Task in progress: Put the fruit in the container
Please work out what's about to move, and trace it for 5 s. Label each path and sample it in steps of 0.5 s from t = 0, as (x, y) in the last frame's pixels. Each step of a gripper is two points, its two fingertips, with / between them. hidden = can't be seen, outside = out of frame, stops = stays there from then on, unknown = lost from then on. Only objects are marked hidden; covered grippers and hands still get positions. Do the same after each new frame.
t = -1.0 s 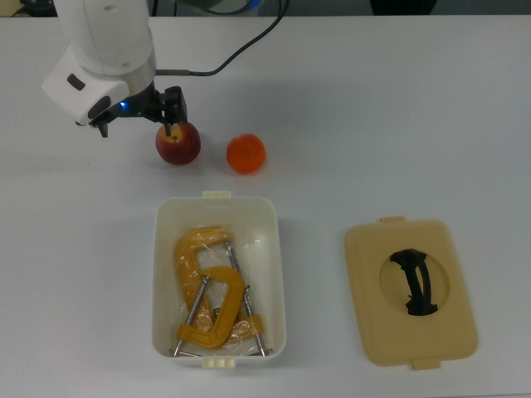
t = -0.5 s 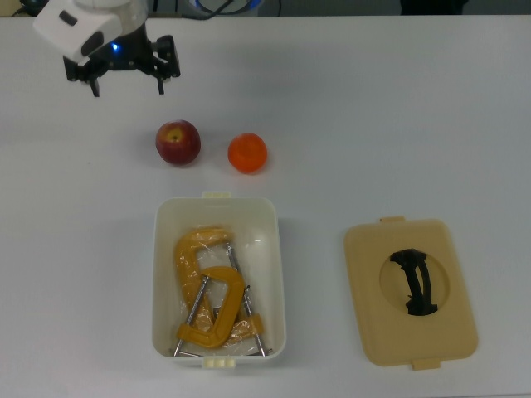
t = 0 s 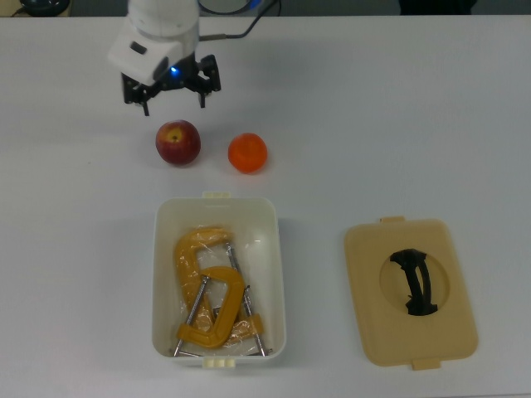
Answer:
red apple: (178, 143) (179, 143) (181, 143) (180, 145) (179, 173) (191, 248) stops
orange fruit: (247, 153) (247, 153) (247, 153) (247, 153) (247, 153) (247, 153) (247, 153) (247, 153) (247, 153) (250, 159) (226, 169)
gripper: (149, 113)/(200, 105) (161, 130)/(207, 120) (159, 149)/(203, 138) (157, 153)/(200, 144) (153, 173)/(208, 172) (154, 206)/(212, 209) (181, 137)/(236, 131) (215, 136)/(263, 126) (232, 152)/(274, 140) (230, 156)/(265, 147) (209, 168)/(254, 163)

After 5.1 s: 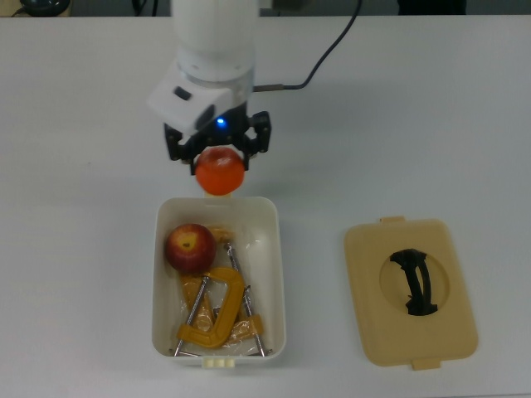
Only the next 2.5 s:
orange fruit: (220, 171) (217, 226) (252, 244) stops
gripper: (199, 170)/(246, 166) (176, 205)/(234, 204) (149, 164)/(208, 166) (120, 138)/(179, 139) (117, 140)/(175, 142) (115, 140)/(174, 142)

